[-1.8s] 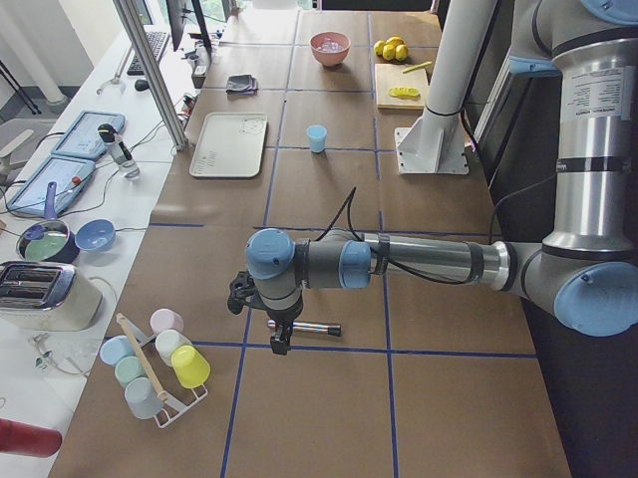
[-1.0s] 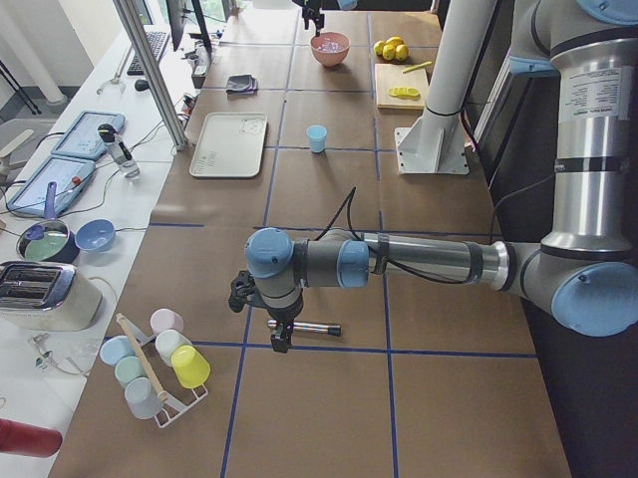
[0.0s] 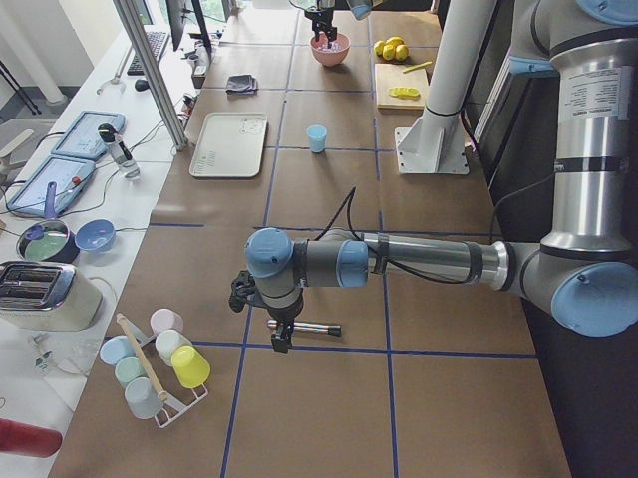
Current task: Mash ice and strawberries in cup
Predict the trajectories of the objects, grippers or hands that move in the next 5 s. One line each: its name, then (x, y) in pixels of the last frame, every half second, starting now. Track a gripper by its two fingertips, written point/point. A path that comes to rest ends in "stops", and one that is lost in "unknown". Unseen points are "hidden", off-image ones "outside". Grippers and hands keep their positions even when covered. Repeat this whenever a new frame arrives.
robot's right gripper: (329, 49)/(318, 42) (331, 50)/(321, 45) (329, 50)/(324, 47) (324, 42)/(320, 40) (312, 39)/(310, 36) (305, 60)/(303, 57) (309, 90)/(308, 86) (314, 120)/(314, 116) (316, 130)/(316, 125) (318, 133)/(317, 120) (308, 113)/(308, 101)

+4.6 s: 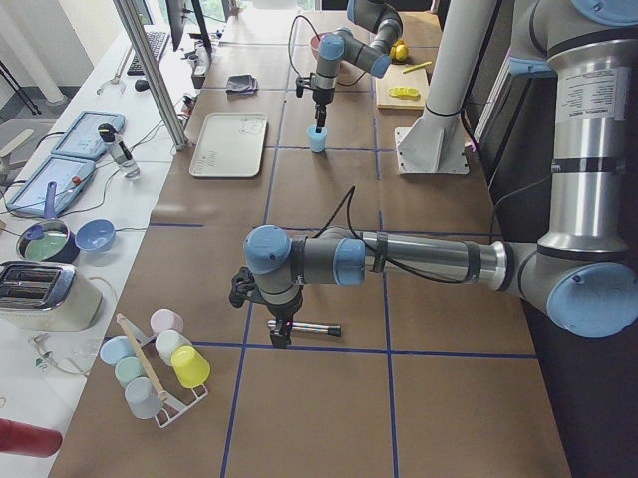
robot's right gripper: (317, 132)/(317, 119) (307, 106)/(306, 93) (305, 66)/(300, 55) (316, 42)/(310, 32) (332, 39)/(325, 31) (335, 42)/(328, 35) (336, 44)/(330, 38) (338, 47)/(333, 41) (339, 49)/(334, 42) stops

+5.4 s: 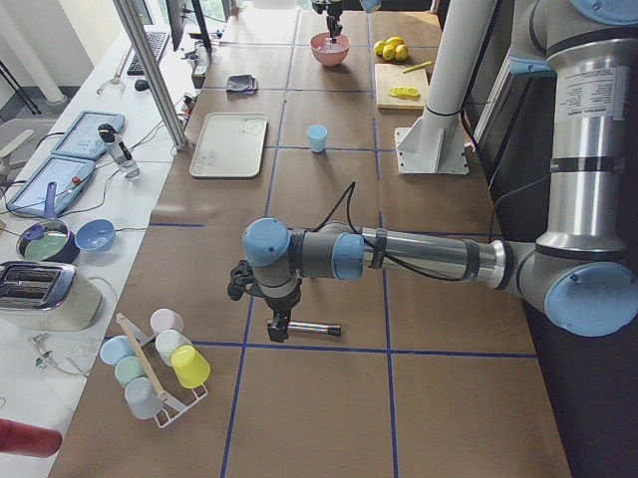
robot's right gripper: (334, 44)/(332, 42) (319, 45)/(317, 43) (310, 71)/(309, 68) (307, 105)/(307, 102) (320, 131)/(319, 127) (323, 132)/(323, 128) (324, 133)/(323, 123) (315, 116)/(314, 103) (303, 74)/(299, 62) (311, 43)/(304, 34) (326, 32)/(318, 24)

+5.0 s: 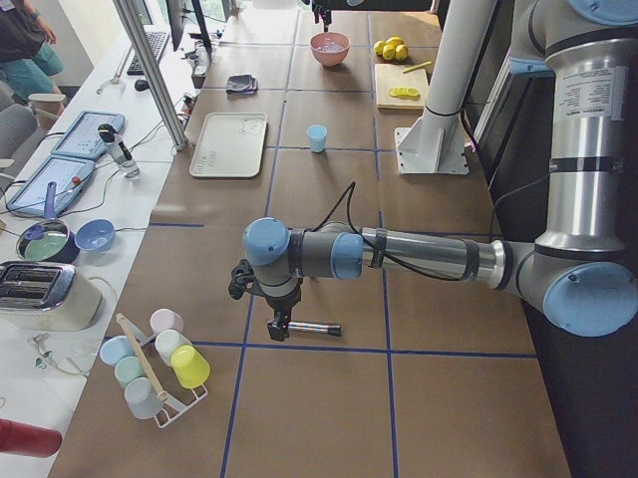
robot's right gripper: (326, 32)/(318, 24) (327, 35)/(320, 28) (330, 41)/(324, 34) (332, 43)/(326, 36) (332, 44)/(327, 38) (330, 43)/(328, 41) (326, 38)/(324, 36) (308, 40)/(307, 38) (297, 57)/(296, 54) (302, 88)/(302, 85) (307, 110)/(307, 107)

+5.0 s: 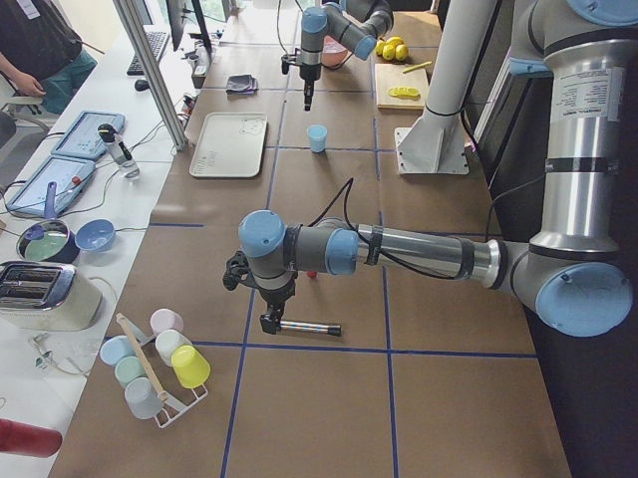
robot's left gripper: (278, 328)/(291, 295) (278, 328)/(291, 296) (279, 329)/(291, 296) (279, 329)/(292, 296) (275, 324)/(289, 292) (263, 316)/(279, 285) (254, 307)/(272, 277) (255, 284)/(270, 256) (279, 269)/(287, 244) (302, 278)/(309, 254) (308, 284)/(315, 261)
robot's right gripper: (307, 110)/(307, 107) (312, 124)/(312, 121) (317, 129)/(317, 125) (319, 132)/(319, 119) (297, 101)/(298, 88) (286, 44)/(283, 33) (308, 3)/outside outside stops

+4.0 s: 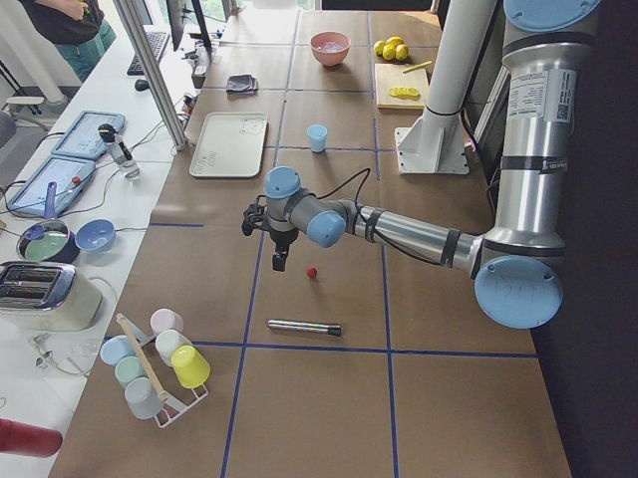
robot's left gripper: (281, 269)/(289, 244) (302, 278)/(310, 254) (308, 284)/(316, 261) (311, 282)/(316, 265) (311, 271)/(313, 263) (308, 230)/(311, 223) (302, 184)/(304, 177) (320, 147)/(320, 142) (322, 126)/(321, 121) (318, 126)/(317, 121) (319, 131)/(317, 116)

